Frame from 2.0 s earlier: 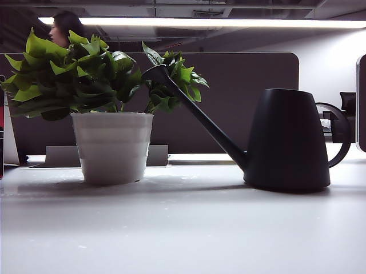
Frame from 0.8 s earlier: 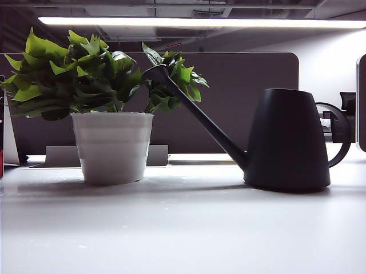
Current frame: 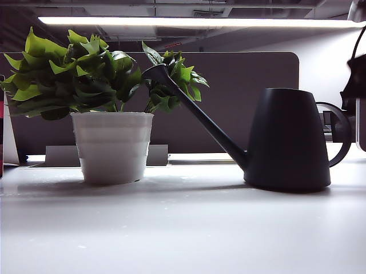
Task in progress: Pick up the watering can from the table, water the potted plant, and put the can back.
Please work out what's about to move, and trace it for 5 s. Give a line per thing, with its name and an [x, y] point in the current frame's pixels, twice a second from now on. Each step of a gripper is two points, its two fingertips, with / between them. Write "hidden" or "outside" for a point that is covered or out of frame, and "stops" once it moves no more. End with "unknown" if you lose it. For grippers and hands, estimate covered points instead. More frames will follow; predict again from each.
black watering can: [278, 139] [278, 139] [275, 138] [284, 120] [278, 61] [255, 41] [252, 60] [256, 53] [257, 52] [257, 46] [256, 13]
robot's left gripper: outside outside outside outside outside [57, 12]/[57, 12] [69, 26]/[69, 26] [67, 29]/[67, 29] [66, 31]/[66, 31] [66, 31]/[66, 31] [64, 19]/[64, 19]
robot's right gripper: [343, 91]/outside [331, 138]/outside [323, 127]/[352, 115] [336, 118]/[339, 117] [328, 17]/[331, 16] [282, 12]/[284, 11] [279, 6]/[280, 4] outside outside outside outside

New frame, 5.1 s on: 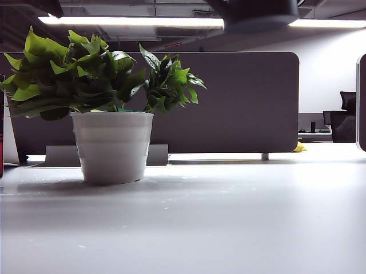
black watering can: [256, 3] hidden [298, 65] [300, 109] [296, 123] [296, 136] stops
robot's left gripper: [63, 9]/[63, 9] outside outside outside outside outside outside outside outside outside [13, 105]/[13, 105]
robot's right gripper: outside outside [365, 66]/outside [357, 108]/[360, 108] [349, 102]/[352, 101] [348, 117]/[351, 116] [331, 113]/[364, 106] [354, 107]/outside outside outside outside

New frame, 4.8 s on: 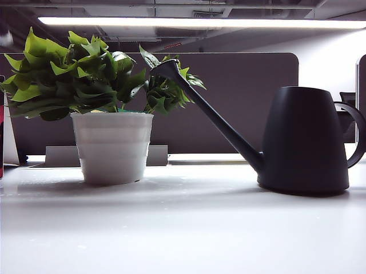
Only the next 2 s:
robot's left gripper: [4, 27]/[4, 27] [11, 119]/[11, 119] [4, 115]/[4, 115] outside outside

